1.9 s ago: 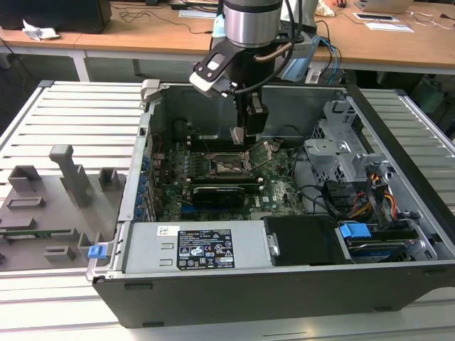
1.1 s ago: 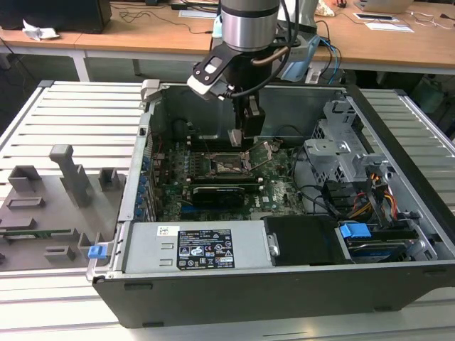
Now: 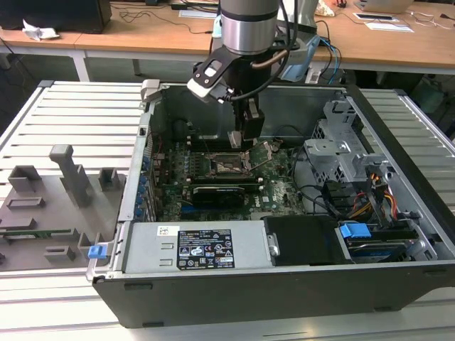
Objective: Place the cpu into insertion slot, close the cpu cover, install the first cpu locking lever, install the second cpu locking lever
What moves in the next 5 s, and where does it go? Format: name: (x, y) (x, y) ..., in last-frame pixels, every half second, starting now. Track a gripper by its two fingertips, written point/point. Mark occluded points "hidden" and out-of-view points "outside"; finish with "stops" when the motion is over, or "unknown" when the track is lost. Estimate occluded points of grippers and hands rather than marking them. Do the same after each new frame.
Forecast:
silver CPU chip: (239, 139) (239, 140) (239, 141) (239, 141) (239, 141) (238, 144) (236, 149) (235, 151) (234, 152) stops
gripper: (246, 149)/(241, 134) (246, 149)/(241, 134) (246, 150)/(241, 135) (246, 150)/(241, 135) (246, 151)/(241, 136) (246, 151)/(241, 136) (241, 159)/(238, 144) (240, 162)/(237, 147) stops

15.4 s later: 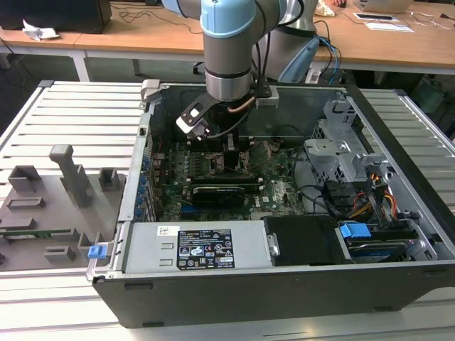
gripper: (230, 172)/(228, 156) (230, 169)/(229, 156) (229, 165)/(229, 160) (229, 162)/(229, 162) (229, 162)/(229, 161) (229, 161)/(229, 161) (229, 160)/(229, 160) (230, 158)/(230, 158) (230, 155)/(230, 154) (230, 154)/(230, 153) (233, 151)/(233, 151)

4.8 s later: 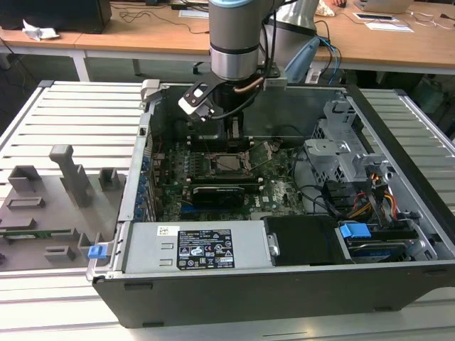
gripper: (233, 153)/(233, 153) (234, 149)/(234, 149) (240, 149)/(240, 149) (245, 149)/(245, 148) (245, 147)/(245, 147) (252, 147)/(252, 147) (258, 147)/(258, 147) (262, 147)/(262, 147) (267, 147)/(267, 147) (273, 148)/(273, 148) (276, 148)/(276, 148)

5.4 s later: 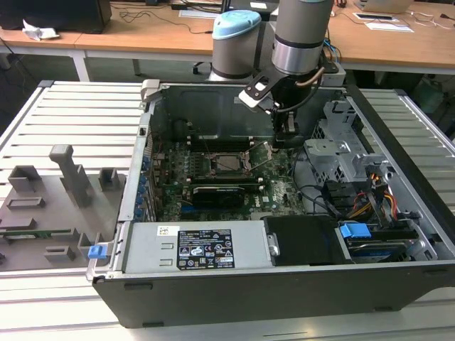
metal CPU socket cover: (259, 155) (259, 155) (259, 155) (259, 155) (258, 154) (256, 153) (254, 152) (252, 152) (249, 151) (247, 151) (245, 151)
gripper: (278, 148)/(278, 148) (279, 149)/(279, 148) (279, 150)/(279, 150) (278, 151)/(278, 151) (276, 151)/(276, 151) (273, 151)/(273, 151) (270, 151)/(270, 151) (267, 151)/(267, 151) (262, 151)/(262, 151) (259, 152)/(259, 152) (255, 153)/(255, 153)

